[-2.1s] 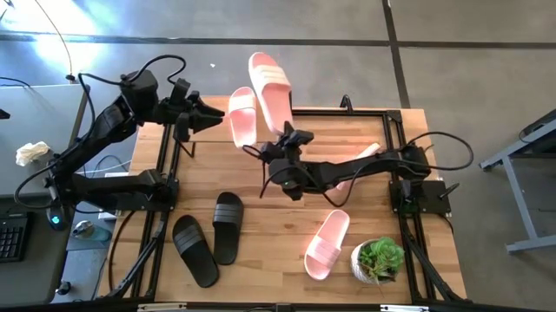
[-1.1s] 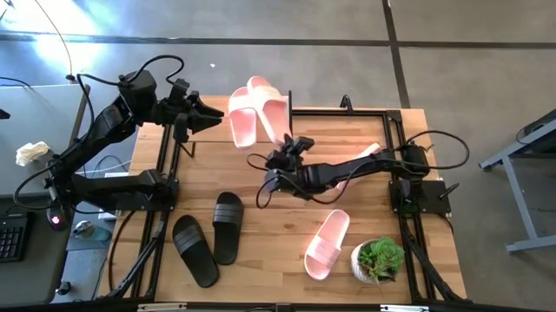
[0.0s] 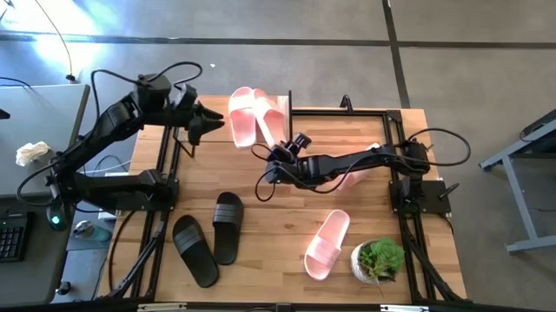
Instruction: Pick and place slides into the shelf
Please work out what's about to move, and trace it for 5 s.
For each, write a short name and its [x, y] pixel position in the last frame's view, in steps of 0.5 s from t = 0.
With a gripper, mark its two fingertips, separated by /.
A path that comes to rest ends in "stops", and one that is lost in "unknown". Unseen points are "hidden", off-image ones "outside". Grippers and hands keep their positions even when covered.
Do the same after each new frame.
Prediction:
pink slide sandal: [270, 119] [270, 120] [271, 120] [271, 120] [271, 120] [271, 120] [271, 118] [274, 107] [278, 104] [276, 109] [275, 114]
robot's right gripper: [276, 148]/[281, 142] [275, 155]/[281, 146] [281, 166]/[286, 157] [283, 132]/[288, 121] [277, 118]/[280, 108] [274, 113]/[278, 104] [274, 109]/[275, 109] [279, 93]/[279, 92] [281, 93]/[281, 93] [280, 100]/[280, 100] [282, 102]/[282, 102]

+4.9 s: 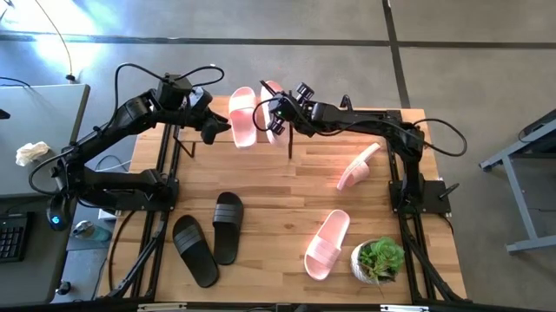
robot's left gripper: [228, 122]/[231, 127] [228, 122]/[231, 127] [227, 122]/[231, 127] [232, 123]/[236, 129] [232, 117]/[237, 124] [235, 111]/[239, 119] [234, 103]/[238, 112] [239, 101]/[241, 107] [245, 107]/[245, 107] [249, 108]/[249, 108] [250, 108]/[250, 109]
robot's right gripper: [282, 102]/[282, 102] [280, 104]/[280, 104] [280, 103]/[281, 102] [278, 104]/[284, 97] [278, 110]/[282, 103] [277, 111]/[280, 103] [289, 107]/[292, 98] [292, 107]/[294, 100] [295, 108]/[297, 104] [296, 110]/[297, 107] [295, 112]/[296, 109]

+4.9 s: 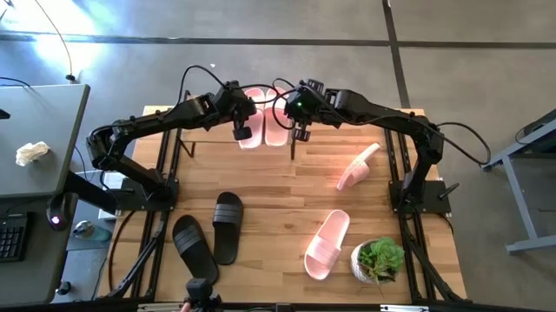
pink slide sandal: [327, 245] [327, 245] [327, 245] [327, 245] [327, 245] [327, 245] [327, 245] [327, 245] [320, 240] [318, 201] [323, 148]
robot's left gripper: [251, 109]/[251, 109] [250, 106]/[252, 112] [242, 104]/[247, 116] [248, 124]/[252, 137] [260, 162]/[261, 176] [260, 175]/[260, 189] [260, 175]/[260, 189] [259, 175]/[260, 189] [259, 175]/[261, 189] [260, 163]/[263, 175] [258, 137]/[263, 146]
robot's right gripper: [295, 112]/[296, 109] [295, 112]/[296, 110] [295, 113]/[295, 111] [318, 122]/[318, 120] [350, 164]/[350, 162] [335, 219]/[335, 219] [332, 238]/[334, 236] [327, 252]/[328, 247] [323, 250]/[323, 250] [305, 213]/[305, 213] [322, 148]/[322, 148]

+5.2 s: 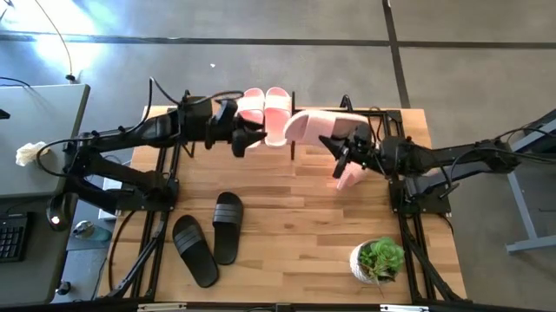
pink slide sandal: [326, 128] [310, 126] [302, 128] [301, 129] [297, 130] [293, 131] [291, 133] [291, 149] [286, 123] [285, 107] [285, 107]
robot's left gripper: [265, 128]/[269, 135] [273, 127]/[276, 134] [274, 128]/[277, 133] [274, 130]/[275, 132] [272, 133]/[273, 134] [264, 129]/[264, 129] [264, 132]/[264, 133] [262, 142]/[262, 142] [250, 121]/[250, 121] [256, 105]/[256, 105] [256, 106]/[257, 106]
robot's right gripper: [320, 136]/[320, 136] [300, 134]/[300, 134] [295, 134]/[295, 134] [297, 139]/[297, 138] [327, 143]/[330, 134] [348, 140]/[352, 132] [336, 139]/[339, 131] [343, 140]/[345, 131] [345, 136]/[348, 120] [334, 123]/[337, 110] [333, 120]/[336, 109]

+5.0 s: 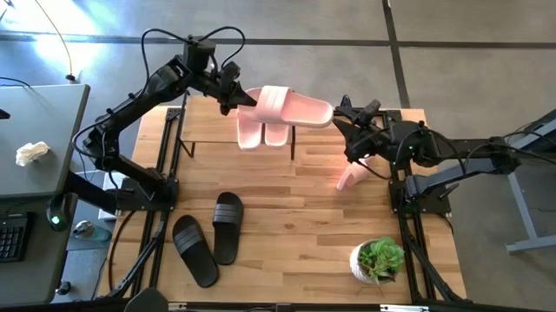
pink slide sandal: [285, 107] [285, 107] [290, 109] [296, 111] [297, 122] [283, 171] [282, 182] [285, 174] [282, 174] [278, 179] [279, 179]
robot's left gripper: [256, 106]/[257, 106] [256, 107]/[256, 106] [255, 109]/[255, 108] [256, 107]/[256, 105] [257, 86]/[256, 87] [257, 87]/[255, 88] [261, 98]/[259, 100] [266, 122]/[261, 126] [250, 159]/[244, 167] [240, 185]/[238, 195] [248, 191]/[250, 201]
robot's right gripper: [333, 120]/[336, 109] [326, 128]/[328, 118] [321, 123]/[322, 115] [329, 109]/[329, 108] [329, 145]/[330, 143] [305, 198]/[305, 197] [308, 192]/[308, 190] [306, 185]/[306, 182] [297, 194]/[297, 186] [296, 210]/[296, 197] [319, 206]/[320, 198]

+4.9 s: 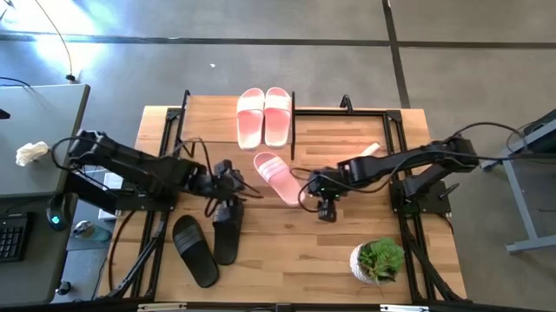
robot's left gripper: [245, 191]/[247, 201] [253, 195]/[255, 203] [262, 194]/[264, 198] [267, 194]/[267, 195] [269, 195]/[269, 195] [273, 196]/[273, 196] [271, 191]/[271, 191] [264, 188]/[264, 188] [268, 187]/[268, 187] [268, 183]/[268, 183] [262, 185]/[262, 186]
robot's right gripper: [315, 208]/[317, 198] [314, 196]/[314, 195] [307, 196]/[307, 196] [298, 197]/[298, 197] [302, 194]/[302, 194] [295, 202]/[295, 202] [294, 200]/[294, 200] [294, 194]/[294, 194] [292, 194]/[292, 194] [292, 195]/[292, 195] [298, 195]/[298, 195]

